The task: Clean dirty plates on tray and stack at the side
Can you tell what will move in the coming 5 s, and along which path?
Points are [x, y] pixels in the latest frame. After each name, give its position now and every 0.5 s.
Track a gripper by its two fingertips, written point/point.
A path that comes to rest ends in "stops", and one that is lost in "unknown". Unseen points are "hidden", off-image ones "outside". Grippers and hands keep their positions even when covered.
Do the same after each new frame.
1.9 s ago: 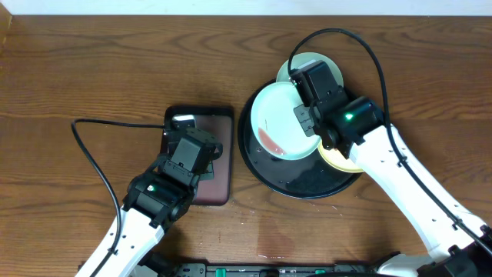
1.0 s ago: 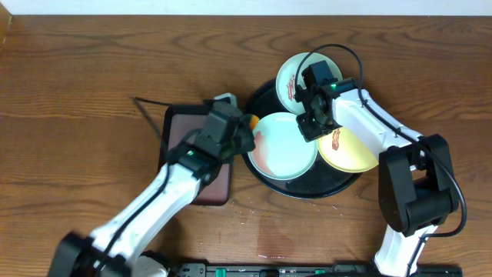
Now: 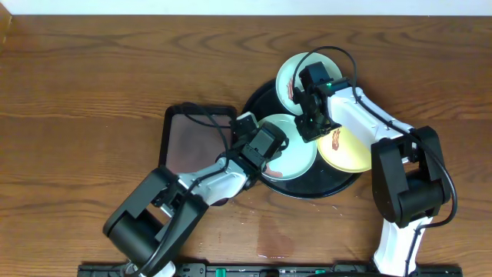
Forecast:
orange sponge: hidden hidden hidden hidden hidden hidden [263, 128] [269, 125] [265, 121] [251, 119] [198, 125]
robot's left gripper: [263, 142]/[264, 141] [252, 142]/[253, 141] [251, 142]/[270, 135] [252, 135]/[269, 133] [260, 138]/[262, 138] [268, 146]/[269, 146] [248, 144]/[249, 144] [272, 126]/[273, 125] [268, 133]/[269, 133] [247, 122]/[248, 121] [183, 137]/[185, 136]

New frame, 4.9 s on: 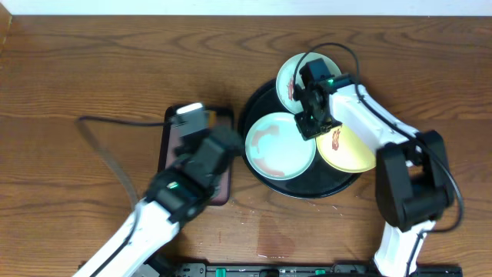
pale green plate: [281, 146] [283, 119] [291, 91] [295, 86] [296, 87] [309, 89] [375, 86] [426, 84] [414, 87] [403, 90] [398, 91]
orange sponge: [206, 122] [167, 140] hidden hidden hidden hidden hidden hidden hidden hidden hidden
robot's left gripper: [202, 130]/[203, 130] [162, 149]/[164, 148] [172, 154]/[173, 153] [173, 154]/[175, 153] [173, 154]/[175, 153] [174, 153]/[176, 152] [174, 152]/[176, 152] [174, 153]/[176, 152] [179, 152]/[180, 151] stops
robot's right gripper: [310, 132]/[310, 132] [316, 100]/[316, 100] [309, 76]/[309, 76] [314, 69]/[314, 69] [310, 74]/[310, 74] [301, 87]/[301, 87] [392, 67]/[392, 67] [471, 106]/[471, 106] [431, 104]/[434, 108] [355, 58]/[388, 64] [323, 80]/[353, 81]

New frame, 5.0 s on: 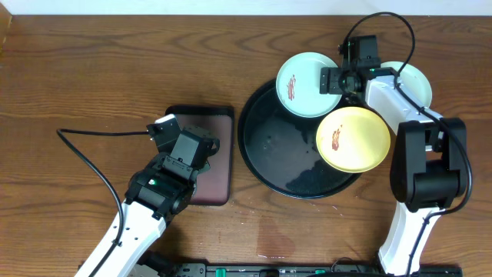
pale green plate: [310, 85] [303, 86] [279, 111] [280, 135] [282, 150] [281, 150] [281, 149] stops
orange sponge: hidden hidden hidden hidden [236, 126] [262, 126] [273, 140] [281, 152] hidden hidden hidden
robot's left gripper: [179, 150]/[181, 150] [179, 150]/[181, 150] [180, 149]/[182, 148] [187, 143]/[188, 142] [225, 128]/[227, 128] [259, 129]/[260, 129] [271, 142]/[272, 141] [270, 151]/[271, 150] [245, 143]/[246, 142] [278, 146]/[279, 145] [243, 150]/[244, 150]
robot's right gripper: [323, 80]/[353, 81] [333, 84]/[333, 84] [309, 107]/[309, 107] [311, 134]/[311, 134] stops

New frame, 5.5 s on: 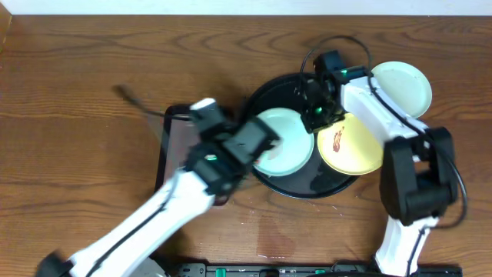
pale green plate: [280, 142] [284, 125] [289, 108] [293, 100] [291, 123] [286, 129] [286, 129] [286, 129] [285, 122] [280, 93] [281, 66]
orange sponge: hidden hidden hidden [182, 154] [220, 139] [268, 137] [284, 141] hidden hidden hidden hidden
robot's left gripper: [203, 132]/[205, 131] [155, 152]/[156, 151] [158, 153]/[160, 152] [162, 152]/[164, 152] [215, 127]/[216, 127] [277, 132]/[279, 132] [282, 138]/[284, 137] [251, 125]/[253, 124] [244, 102]/[245, 101] [159, 130]/[160, 129] [154, 140]/[155, 139]
robot's right gripper: [307, 124]/[307, 124] [319, 67]/[319, 67] [317, 35]/[317, 35] [326, 75]/[326, 75] [316, 116]/[316, 116] [313, 118]/[313, 118] [313, 118]/[313, 118] [313, 118]/[313, 118] [313, 117]/[313, 117] [313, 65]/[313, 65] [308, 42]/[308, 42]

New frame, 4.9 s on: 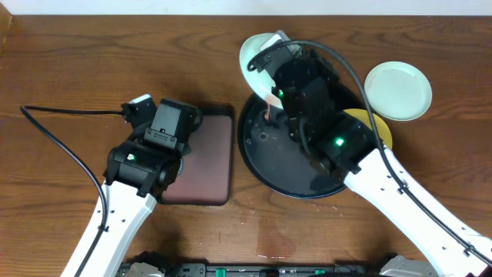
pale green plate: [274, 72] [301, 52] [307, 76] [335, 71] [385, 81] [402, 86] [398, 89] stops
yellow plate: [354, 142] [354, 142] [354, 142] [354, 142] [354, 142] [354, 142] [354, 142] [354, 142] [354, 142] [350, 138] [340, 128]
robot's left gripper: [154, 140]/[155, 139] [154, 144]/[156, 143] [154, 143]/[156, 142] [155, 143]/[156, 142] [160, 143]/[161, 142] [161, 143]/[162, 142] [164, 144]/[165, 143] [170, 139]/[172, 138] stops
robot's right gripper: [304, 48]/[304, 48] [321, 28]/[321, 28] [327, 56]/[327, 56] [391, 52]/[391, 52] [449, 89]/[449, 89] [430, 90]/[448, 102] [386, 99]/[409, 120] [390, 123]/[423, 141] [385, 141]/[407, 150] [387, 151]/[397, 156] [384, 147]/[384, 147]

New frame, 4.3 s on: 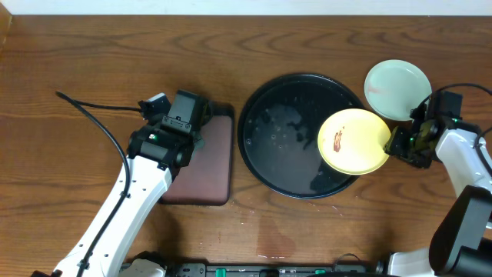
yellow plate: [354, 142] [344, 132] [334, 122] [303, 127] [295, 131] [294, 131] [296, 133] stops
orange sponge: hidden hidden [195, 137] [229, 132] [266, 129] [286, 130] [291, 131] [291, 132] hidden hidden hidden
robot's left gripper: [172, 139]/[173, 138] [172, 138]/[173, 137] [179, 132]/[181, 131] [224, 123]/[226, 123] [264, 120]/[265, 120] [292, 124]/[294, 124] [289, 124]/[290, 124] [290, 122]/[291, 122] [290, 128]/[292, 127] [273, 128]/[274, 128] [281, 117]/[283, 116]
robot's right gripper: [387, 149]/[399, 155] [388, 151]/[388, 151] [363, 131]/[363, 131] [338, 126]/[338, 126] [322, 133]/[322, 133] [323, 132]/[323, 132] [330, 135]/[330, 135] stops

